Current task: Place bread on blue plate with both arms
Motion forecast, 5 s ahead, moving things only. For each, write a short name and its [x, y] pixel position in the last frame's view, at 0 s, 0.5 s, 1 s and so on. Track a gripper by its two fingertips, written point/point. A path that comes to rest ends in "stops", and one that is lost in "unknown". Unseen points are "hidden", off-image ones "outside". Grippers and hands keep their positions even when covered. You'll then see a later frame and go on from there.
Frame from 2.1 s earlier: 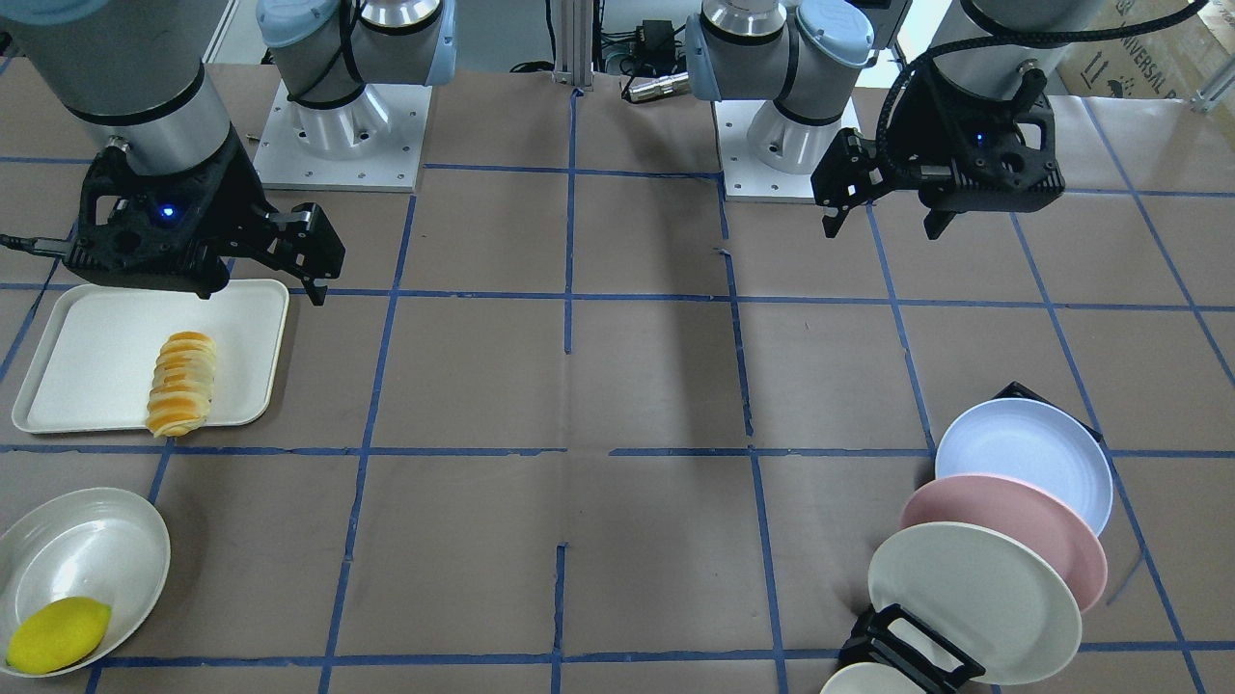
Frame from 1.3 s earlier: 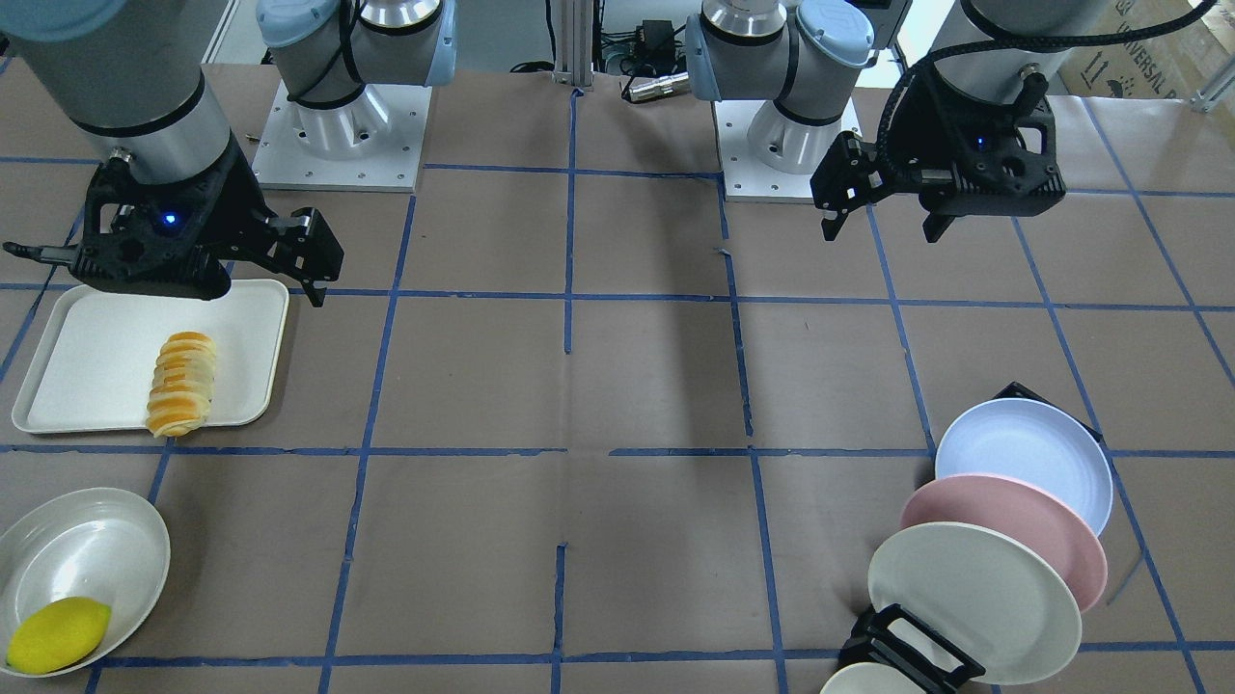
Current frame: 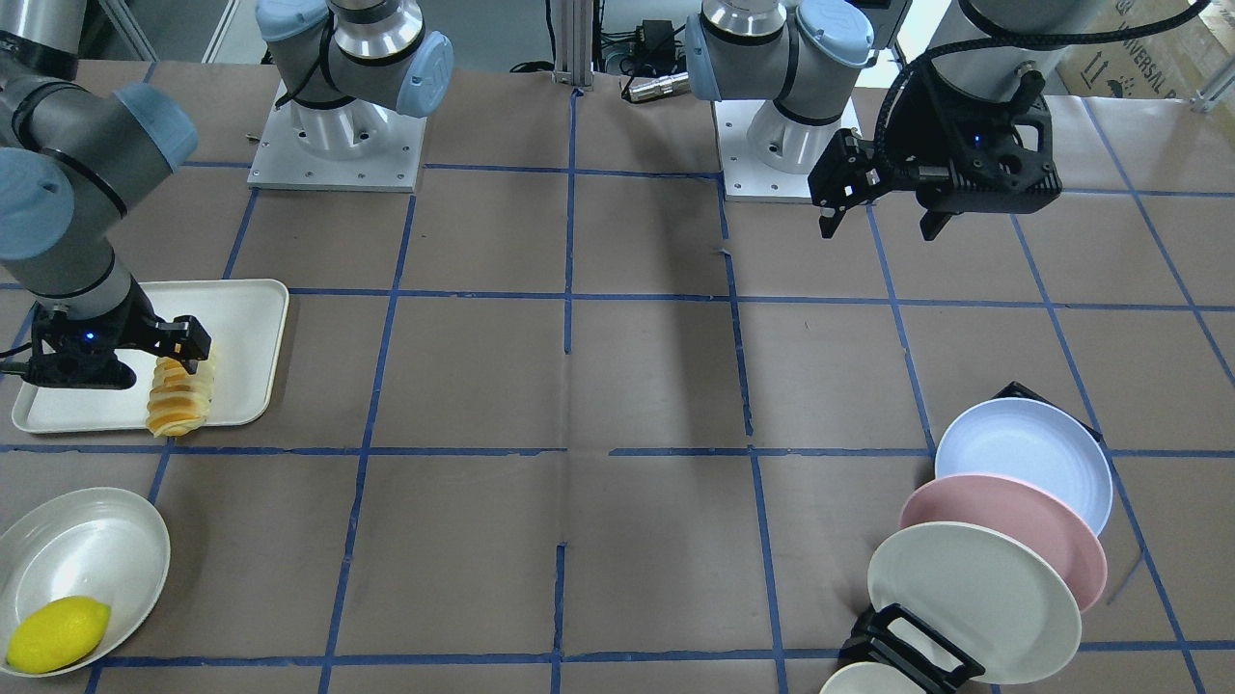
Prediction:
sliced bread loaf: [181, 382] [181, 382] [181, 382] [188, 355] [198, 318] [207, 281] [251, 269] [300, 262] [349, 254] [324, 245] [307, 239]
blue plate: [1025, 467] [1025, 467] [1025, 467] [1025, 467] [1025, 467] [1025, 467] [1025, 467] [1025, 467] [1025, 467] [1038, 458] [1045, 431]
robot's left gripper: [920, 236]/[828, 233] [920, 235]/[828, 233] [919, 235]/[827, 233] [947, 235]/[854, 232] [1100, 273]/[1015, 269] [1187, 362]/[1119, 353] [1199, 470]/[1141, 457] [1140, 502]/[1091, 489] [1103, 498]/[1076, 491] [1097, 490]/[1094, 489] [1125, 454]/[1122, 453]
robot's right gripper: [189, 365]/[113, 363] [208, 386]/[136, 387] [211, 397]/[143, 399] [198, 401]/[164, 403] [171, 371]/[156, 372] [206, 299]/[189, 299] [297, 251]/[284, 250] [351, 256]/[338, 255] [357, 268]/[343, 268] [335, 258]/[322, 257] [318, 253]/[305, 252]

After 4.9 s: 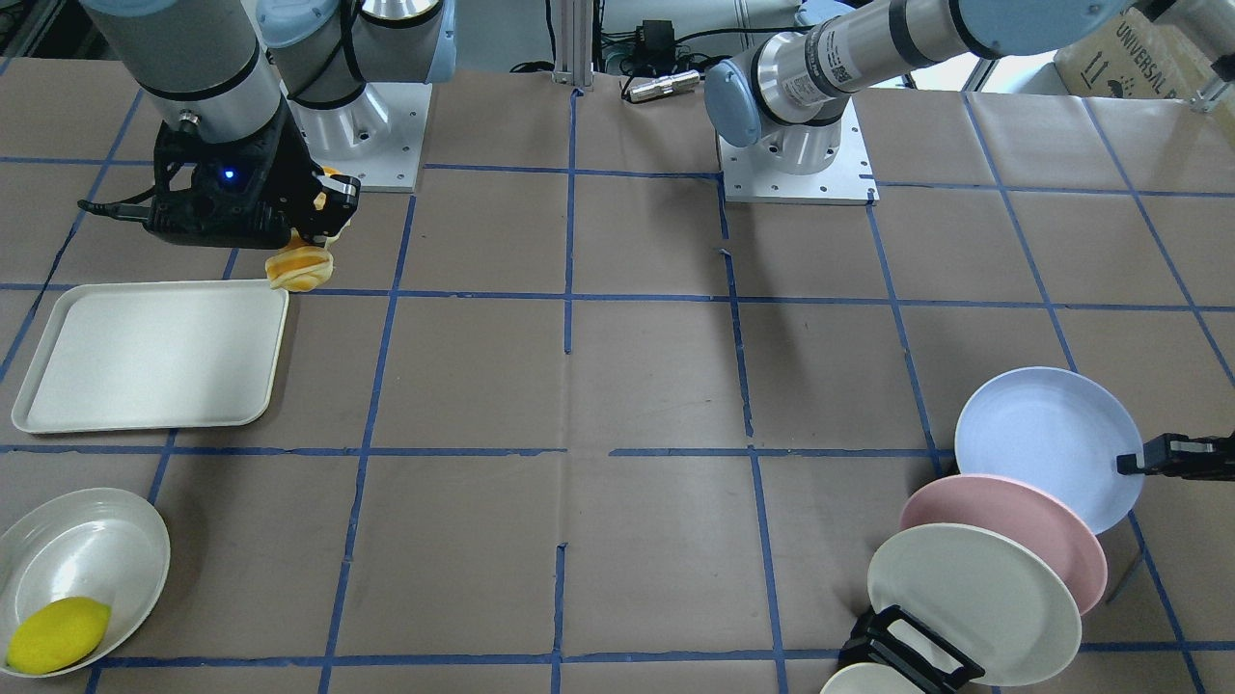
sliced bread loaf: [307, 239] [307, 238] [307, 238] [308, 238] [309, 239] [309, 239] [309, 239] [381, 301] [470, 383] [516, 436] [544, 478]
blue plate: [1048, 451] [1037, 380] [952, 358] [812, 374] [671, 389] [616, 433] [560, 476] stops
robot's left gripper: [1120, 470]/[1116, 469] [1127, 397]/[1123, 395] [1034, 325]/[1031, 324] [883, 349]/[879, 347] [749, 415]/[745, 413] [641, 480]/[636, 477] [638, 499]/[619, 490] [788, 477]/[712, 454] [919, 365]/[829, 351] [942, 271]/[843, 259] [909, 244]/[812, 234]
robot's right gripper: [319, 253]/[306, 252] [317, 252]/[304, 251] [318, 252]/[306, 252] [318, 253]/[307, 252] [319, 253]/[307, 252] [320, 253]/[308, 253] [321, 255]/[309, 254] [386, 311]/[375, 310] [496, 417]/[486, 417] [545, 472]/[536, 472] [549, 482]/[540, 482]

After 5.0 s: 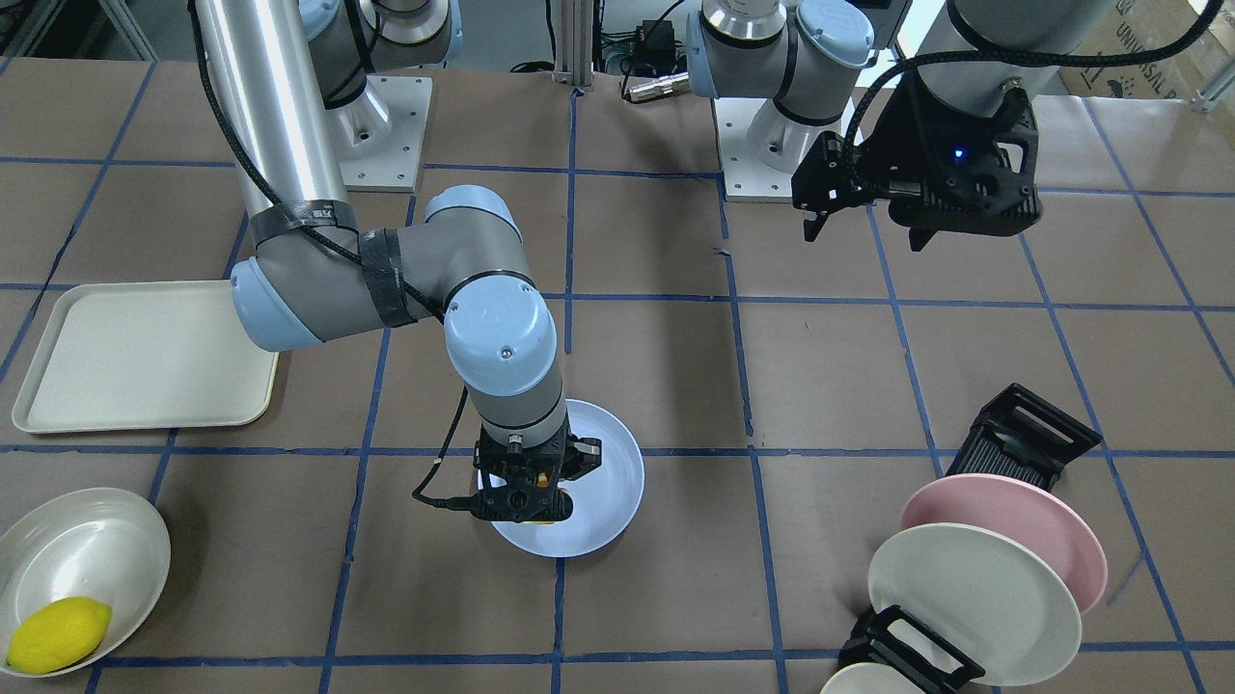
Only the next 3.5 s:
robot's right gripper: [549, 482]/[540, 482] [548, 485]/[539, 485] [574, 480]/[524, 480] [580, 481]/[504, 480] [485, 499]/[393, 498] [350, 420]/[246, 413] [303, 315]/[197, 309] [316, 269]/[214, 265]

